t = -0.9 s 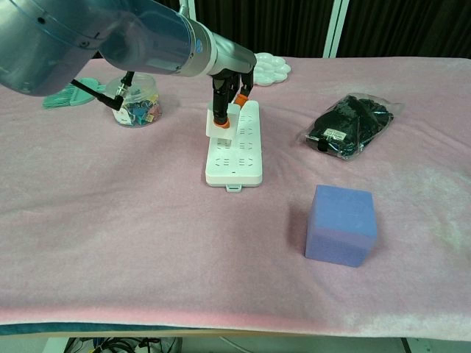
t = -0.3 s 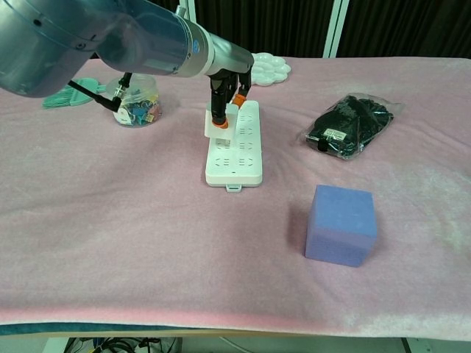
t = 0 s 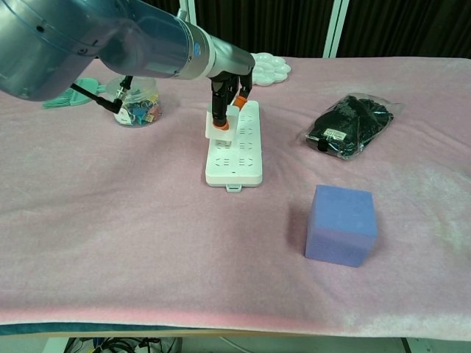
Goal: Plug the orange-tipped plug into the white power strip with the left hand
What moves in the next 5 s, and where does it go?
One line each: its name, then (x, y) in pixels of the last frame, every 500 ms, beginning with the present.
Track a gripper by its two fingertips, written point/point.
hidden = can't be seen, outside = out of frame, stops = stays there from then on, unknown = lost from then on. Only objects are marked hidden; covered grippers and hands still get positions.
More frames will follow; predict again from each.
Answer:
white charger plug: (222, 124) (224, 126) (224, 127) (223, 129) (224, 130) (224, 131) (221, 133) (224, 134) (223, 136) (225, 135) (227, 134)
white power strip: (234, 144) (235, 144) (235, 144) (236, 145) (236, 144) (237, 144) (237, 144) (240, 146) (241, 146) (243, 144) (243, 142)
orange-tipped robot gripper: (223, 129)/(236, 109) (226, 131)/(239, 112) (226, 133)/(238, 114) (225, 136)/(237, 116) (226, 138)/(238, 118) (227, 141)/(240, 122) (228, 146)/(238, 129) (233, 150)/(242, 134) (234, 153)/(241, 137) (237, 154)/(243, 137) (238, 153)/(245, 138)

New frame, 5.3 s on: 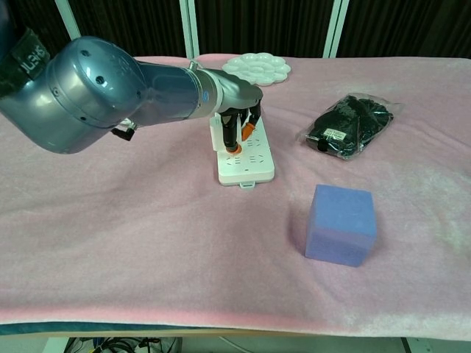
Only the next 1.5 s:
orange-tipped robot gripper: (237, 153)/(244, 139) (234, 124)/(263, 85) (159, 63)/(200, 16) outside

